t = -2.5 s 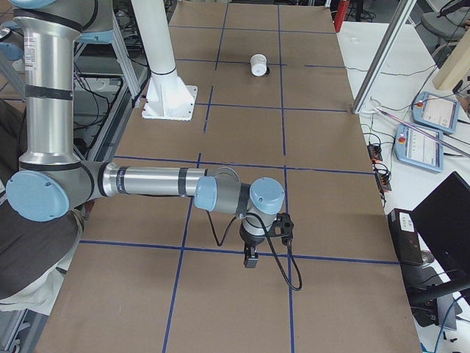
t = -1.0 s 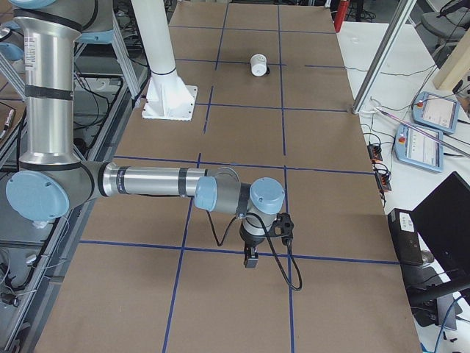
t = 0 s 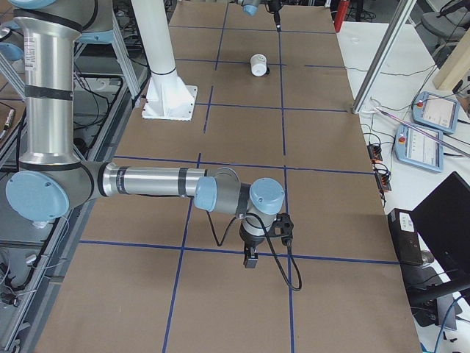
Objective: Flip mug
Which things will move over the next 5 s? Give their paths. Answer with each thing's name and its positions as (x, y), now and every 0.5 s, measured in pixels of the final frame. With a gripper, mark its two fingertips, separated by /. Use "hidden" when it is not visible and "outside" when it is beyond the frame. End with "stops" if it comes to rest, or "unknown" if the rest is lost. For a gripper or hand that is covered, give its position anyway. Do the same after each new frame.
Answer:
right gripper: (279, 32)/(279, 29) (271, 41)/(271, 38) (264, 50)/(264, 46) (264, 53)/(264, 49) (263, 55)/(263, 51) (263, 57)/(263, 53) (263, 58)/(263, 54) (263, 58)/(263, 55) (263, 57)/(262, 54) (262, 53)/(261, 50) (264, 52)/(263, 50)

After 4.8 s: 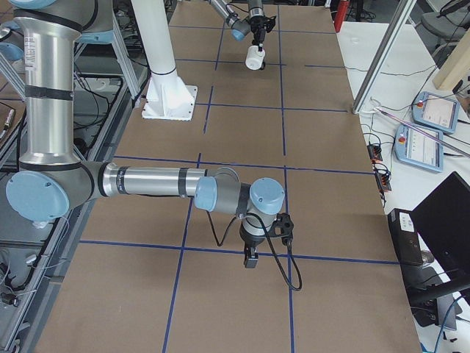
white mug with black handle: (255, 58) (262, 60) (266, 64) (266, 73) (265, 81) (264, 88) (263, 90) (262, 93) (260, 95) (258, 98) (257, 99)
right gripper: (261, 51)/(261, 49) (267, 54)/(267, 51) (270, 59)/(270, 56) (268, 70)/(268, 67) (266, 81)/(266, 78) (265, 89)/(264, 86) (263, 92)/(263, 89) (262, 96)/(261, 92) (260, 99)/(260, 95) (257, 103)/(258, 98) (258, 99)/(258, 94)

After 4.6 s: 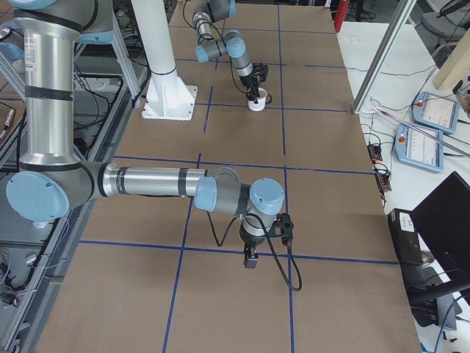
right gripper: (256, 104)/(257, 99) (258, 97)/(259, 92) (261, 89)/(261, 84) (271, 69)/(271, 65) (278, 49)/(278, 46) (275, 33)/(275, 30) (271, 17)/(271, 14) (269, 9)/(269, 6) outside outside outside

